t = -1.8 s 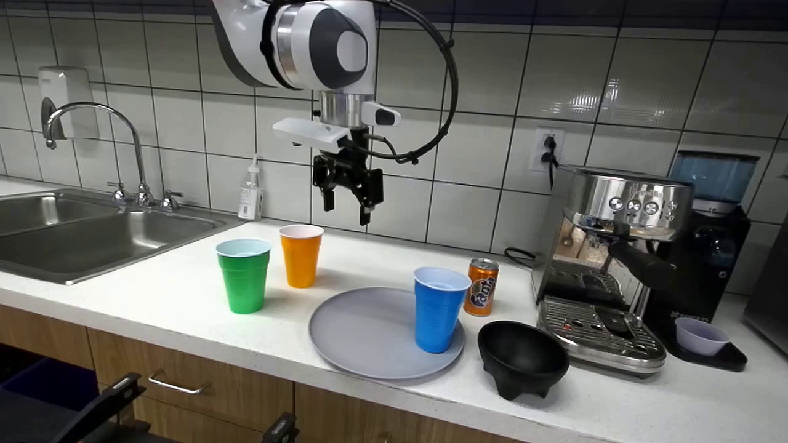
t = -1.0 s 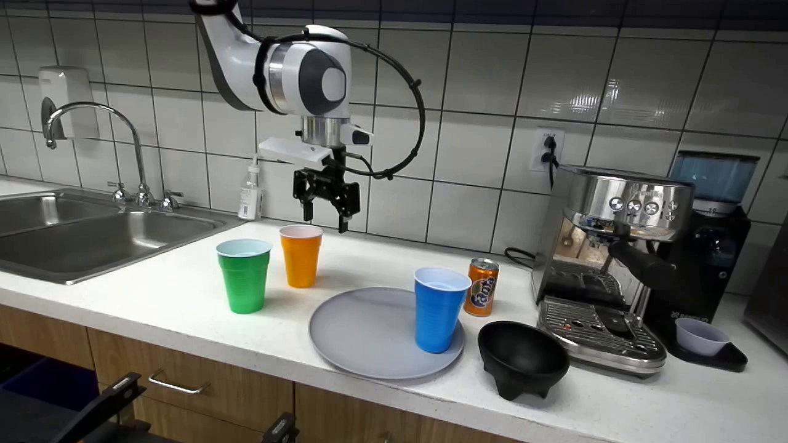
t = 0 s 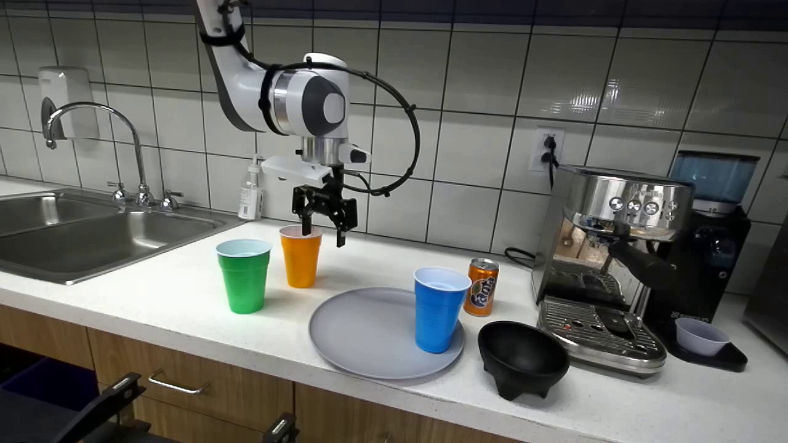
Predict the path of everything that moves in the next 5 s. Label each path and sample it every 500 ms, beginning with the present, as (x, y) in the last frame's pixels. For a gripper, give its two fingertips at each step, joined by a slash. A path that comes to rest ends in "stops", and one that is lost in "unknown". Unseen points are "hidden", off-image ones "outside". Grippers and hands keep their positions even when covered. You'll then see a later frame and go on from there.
orange plastic cup: (300, 256) (301, 256) (303, 252) (305, 251) (315, 246) (332, 248) (351, 255) (371, 265) (380, 273) (382, 277) (382, 281)
gripper: (340, 246)/(307, 236) (335, 246)/(311, 239) (324, 246)/(319, 244) (321, 242)/(319, 242) (330, 237)/(329, 236) (344, 238)/(343, 238) (358, 246)/(357, 245) (380, 254)/(380, 253) (388, 262)/(388, 261) (388, 269)/(387, 268) (390, 269)/(386, 261)

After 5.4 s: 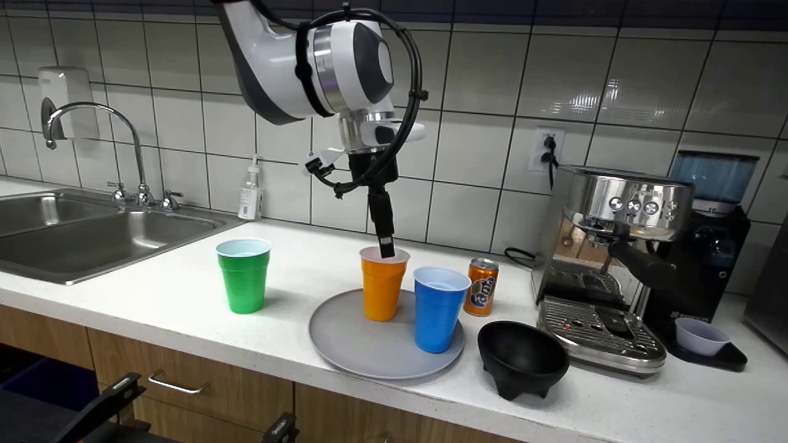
green plastic cup: (245, 276) (245, 276) (245, 276) (245, 276) (245, 276) (245, 276) (245, 276) (245, 276) (248, 271) (255, 269) (265, 260)
gripper: (390, 257)/(383, 242) (359, 243)/(351, 228) (324, 236)/(308, 221) (298, 235)/(275, 222) (283, 241)/(253, 231) (276, 246)/(244, 237) (276, 256)/(245, 246) (277, 262)/(249, 253) (272, 262)/(262, 259) (274, 256)/(272, 256) (284, 247)/(283, 247)

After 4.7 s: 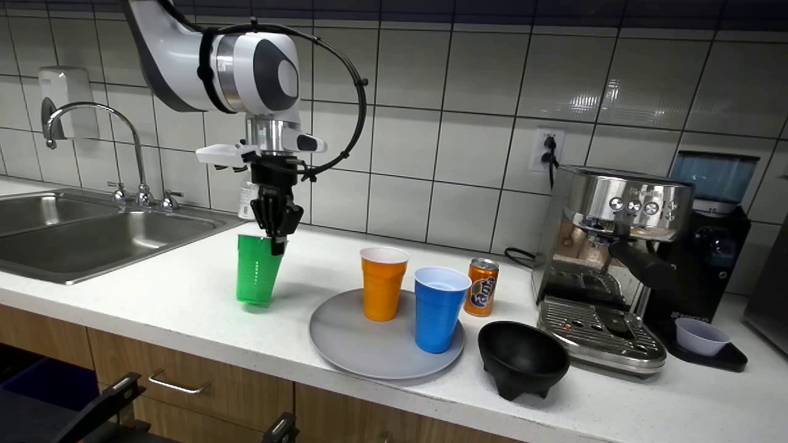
green plastic cup: (259, 268) (271, 260) (283, 262) (307, 268) (324, 279) (342, 292) (350, 303) (351, 304) (351, 304) (346, 306) (346, 309)
gripper: (278, 255)/(276, 254) (290, 243)/(289, 243) (304, 249)/(302, 248) (329, 255)/(327, 254) (348, 264)/(346, 264) (365, 274)/(363, 273) (375, 289)/(373, 288) (376, 288)/(374, 287) (376, 288)/(374, 288) (380, 294)/(367, 290) (391, 297)/(353, 286)

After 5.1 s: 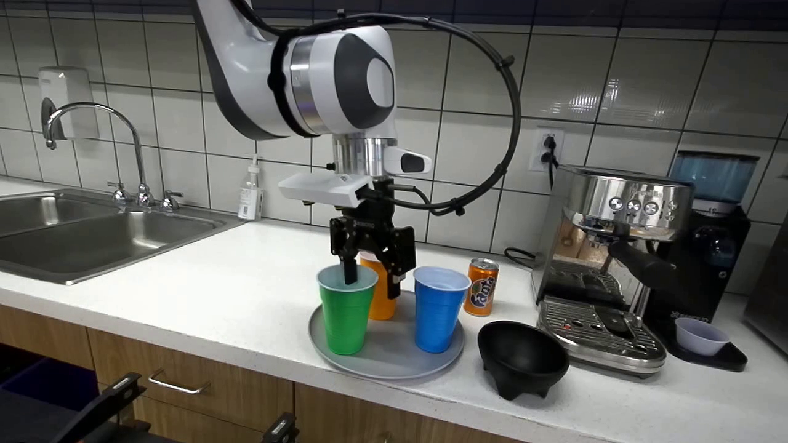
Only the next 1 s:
gripper: (393, 297)/(351, 285) (399, 290)/(355, 278) (402, 267)/(358, 256)

